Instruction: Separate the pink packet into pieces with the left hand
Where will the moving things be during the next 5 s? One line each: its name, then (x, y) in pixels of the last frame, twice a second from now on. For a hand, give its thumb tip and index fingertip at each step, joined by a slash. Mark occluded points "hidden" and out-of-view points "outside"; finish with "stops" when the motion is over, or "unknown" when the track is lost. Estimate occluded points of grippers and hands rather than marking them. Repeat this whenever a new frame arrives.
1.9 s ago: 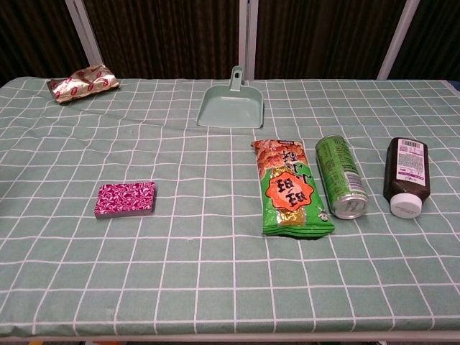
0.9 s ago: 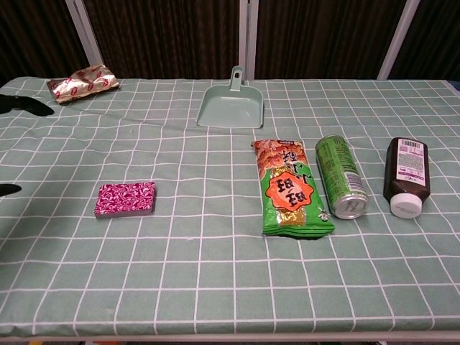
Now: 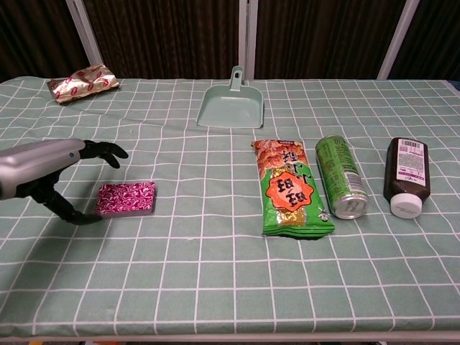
pink patterned card packet: (126, 198) (126, 198) (126, 198) (126, 198) (126, 198) (126, 198) (126, 197) (125, 196) (121, 186) (108, 167) (83, 154)
left robot hand: (101, 218)/(127, 156) (113, 226)/(138, 167) (118, 223)/(141, 167) (121, 220)/(143, 167) (124, 217)/(145, 166) (124, 216)/(144, 166) (123, 215)/(142, 167) (123, 213)/(141, 167) (120, 203)/(135, 158) (106, 183)/(118, 138) (79, 161)/(86, 116)

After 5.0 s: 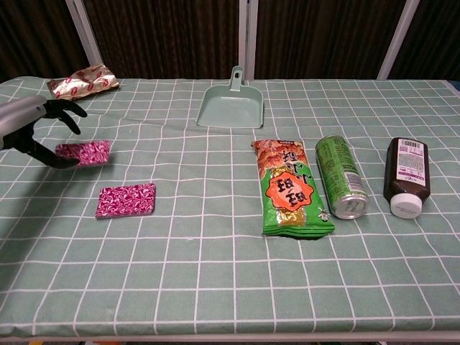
pink patterned card packet: (83, 154) (87, 164) stops
pink patterned card packet: (126, 201) (126, 201) (126, 201) (126, 201) (126, 201) (126, 200) (126, 199) (126, 198) (125, 195) (86, 183) (38, 192)
left robot hand: (79, 161)/(86, 116) (95, 179)/(108, 126) (119, 211)/(137, 153) (126, 218)/(142, 162) (125, 218)/(140, 163) (125, 217)/(140, 164) (125, 216)/(140, 166) (125, 215)/(139, 167) (124, 211)/(137, 165) (86, 199)/(98, 152) (31, 206)/(48, 156)

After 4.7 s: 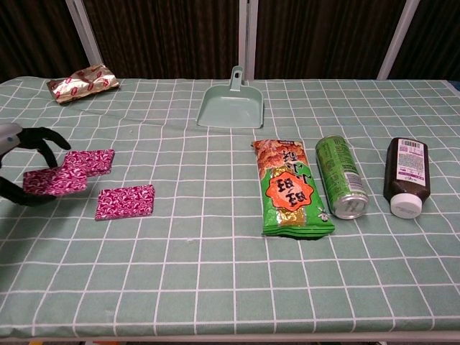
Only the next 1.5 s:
pink patterned card packet: (55, 181) (26, 199) (27, 211) (27, 211)
left robot hand: (55, 197)/(69, 149) (15, 213)/(34, 160) (0, 205)/(14, 140) outside

